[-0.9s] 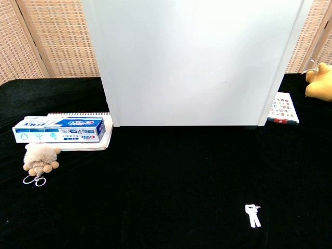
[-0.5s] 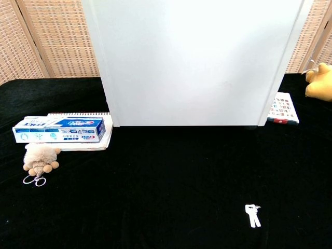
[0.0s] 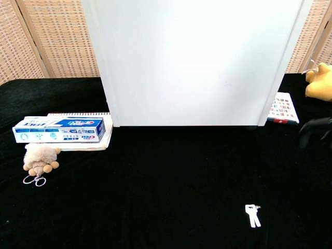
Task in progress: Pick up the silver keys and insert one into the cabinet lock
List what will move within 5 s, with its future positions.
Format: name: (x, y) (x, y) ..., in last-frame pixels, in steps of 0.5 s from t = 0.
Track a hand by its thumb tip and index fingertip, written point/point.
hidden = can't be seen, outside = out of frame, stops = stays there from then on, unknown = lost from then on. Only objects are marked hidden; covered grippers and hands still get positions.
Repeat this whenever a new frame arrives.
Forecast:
silver keys on a ring: (253, 214) (253, 214) (253, 214) (253, 214) (253, 215) (253, 215) (252, 214) (247, 205) (241, 171) (234, 121) (218, 61)
right robot hand: (330, 171)/(302, 147) (282, 211)/(270, 194) (264, 211)/(256, 202) (256, 211)/(251, 204) (256, 211)/(252, 205) (254, 209)/(251, 205) (253, 208)/(250, 204) (249, 201)/(246, 197) (247, 170)/(244, 167) (243, 118)/(240, 115) (228, 53)/(225, 50)

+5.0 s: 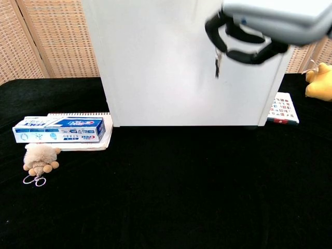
silver keys on a ring: (218, 61) (202, 3) (195, 2) (190, 3) (198, 3) (202, 3) (207, 2) (209, 3) (204, 6) (196, 12) (198, 12)

